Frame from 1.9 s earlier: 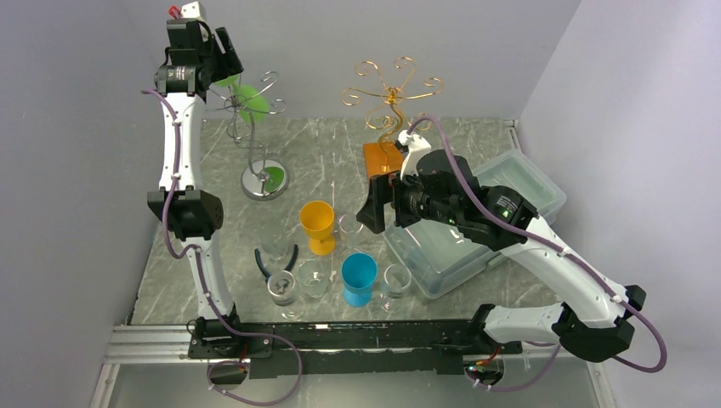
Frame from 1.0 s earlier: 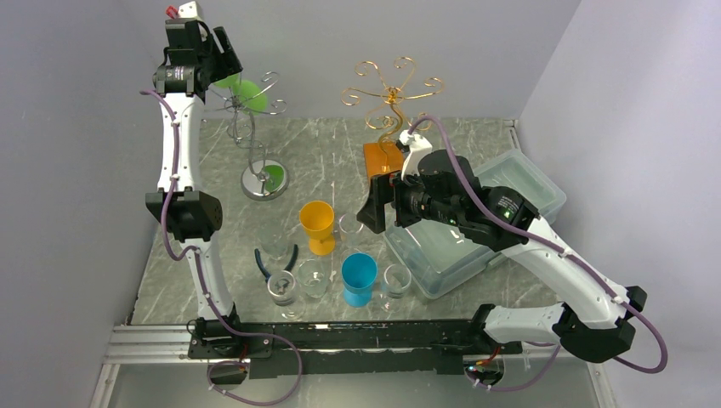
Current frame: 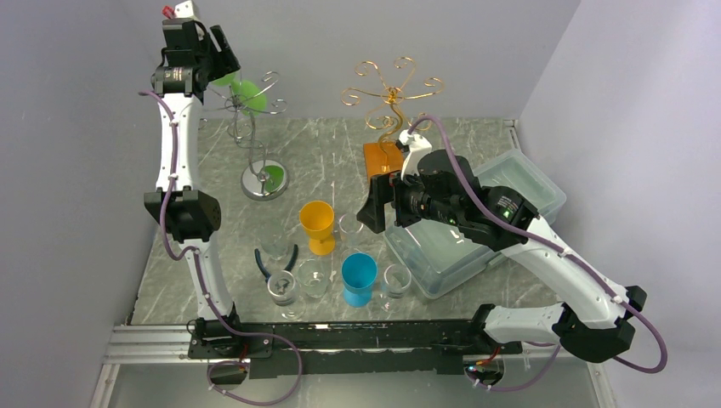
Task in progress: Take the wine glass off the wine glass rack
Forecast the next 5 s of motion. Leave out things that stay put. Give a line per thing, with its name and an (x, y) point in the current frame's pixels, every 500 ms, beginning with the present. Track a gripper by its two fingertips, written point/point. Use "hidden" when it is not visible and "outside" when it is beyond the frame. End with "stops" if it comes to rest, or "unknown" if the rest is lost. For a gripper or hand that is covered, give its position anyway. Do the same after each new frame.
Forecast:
green plastic wine glass: (244, 91) (243, 88) (247, 83) (253, 83) (253, 83) (249, 87) (245, 91) (234, 92) (218, 94) (203, 97) (188, 101)
robot's left gripper: (210, 70)/(235, 61) (208, 67)/(232, 56) (212, 62)/(235, 51) (220, 59)/(243, 48) (220, 61)/(244, 51) (214, 62)/(239, 52) (211, 67)/(236, 57) (200, 69)/(226, 58) (182, 69)/(208, 58) (162, 66)/(189, 54) (146, 76)/(174, 63)

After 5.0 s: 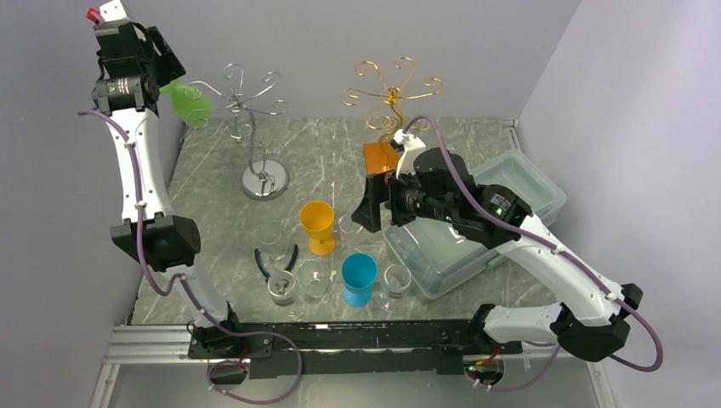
green plastic wine glass: (187, 101) (186, 129) (192, 165) (209, 193) (237, 199) (271, 190) (295, 179) (306, 172) (311, 169) stops
robot's left gripper: (146, 78)/(174, 65) (147, 105)/(176, 91) (154, 147)/(184, 133) (165, 172)/(196, 158) (195, 176)/(222, 164) (229, 164)/(250, 153) (255, 154)/(267, 140) (264, 149)/(271, 133) (268, 147)/(272, 130) stops
robot's right gripper: (354, 215)/(385, 204) (354, 217)/(384, 205) (348, 214)/(377, 200) (336, 211)/(364, 197) (327, 204)/(354, 192) (322, 194)/(350, 187) (340, 184)/(362, 183) (340, 178)/(354, 180) (334, 168)/(340, 172) (332, 165)/(334, 168) (333, 165)/(333, 166)

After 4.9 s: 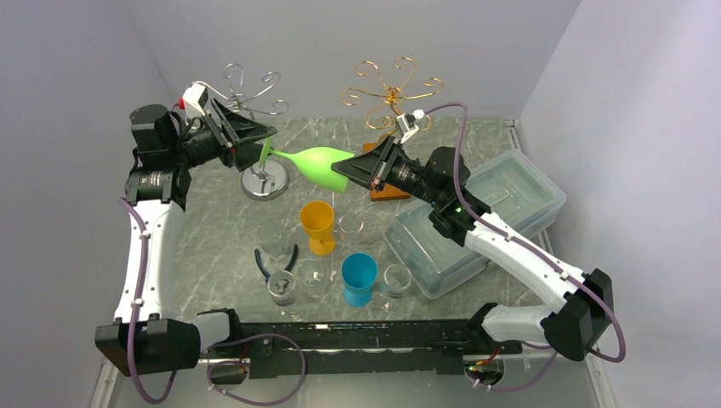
green plastic wine glass: (314, 167) (327, 165) (353, 146) (365, 166) (373, 186) (364, 184) (358, 182) (353, 187) (349, 193) (348, 196) (346, 201)
robot's left gripper: (273, 149)/(275, 131) (271, 156)/(278, 136) (264, 149)/(279, 134) (265, 153)/(288, 142) (262, 153)/(287, 144) (260, 154)/(286, 145) (243, 159)/(274, 154) (232, 165)/(265, 161) stops
robot's right gripper: (333, 165)/(333, 166) (340, 164)/(340, 164) (360, 147)/(360, 147) (370, 171)/(371, 171) (363, 184)/(363, 184) (355, 183)/(355, 183) (344, 181)/(344, 181) (340, 186)/(340, 186) (338, 194)/(338, 194) (336, 198)/(337, 198) (334, 201)/(338, 198)

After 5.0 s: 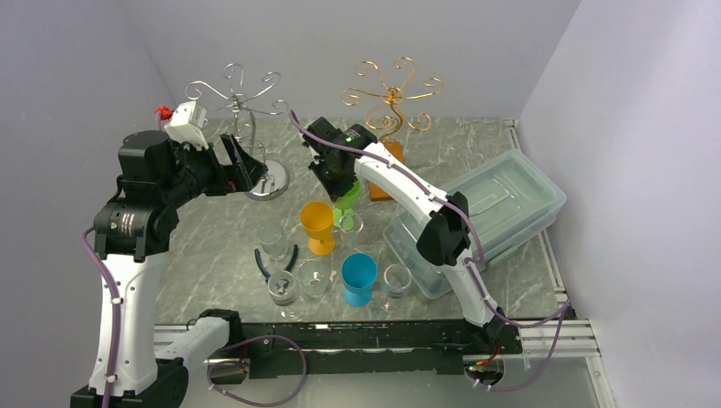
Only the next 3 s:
robot's left gripper: (232, 170)/(265, 166) (232, 170)/(265, 166) (231, 170)/(265, 166) (231, 169)/(265, 166) (233, 169)/(266, 166) (242, 164)/(273, 161) (256, 154)/(286, 153)
robot's right gripper: (334, 201)/(338, 198) (330, 200)/(339, 195) (326, 197)/(342, 188) (323, 184)/(344, 172) (318, 173)/(347, 158) (332, 161)/(366, 145) (365, 163)/(399, 152)

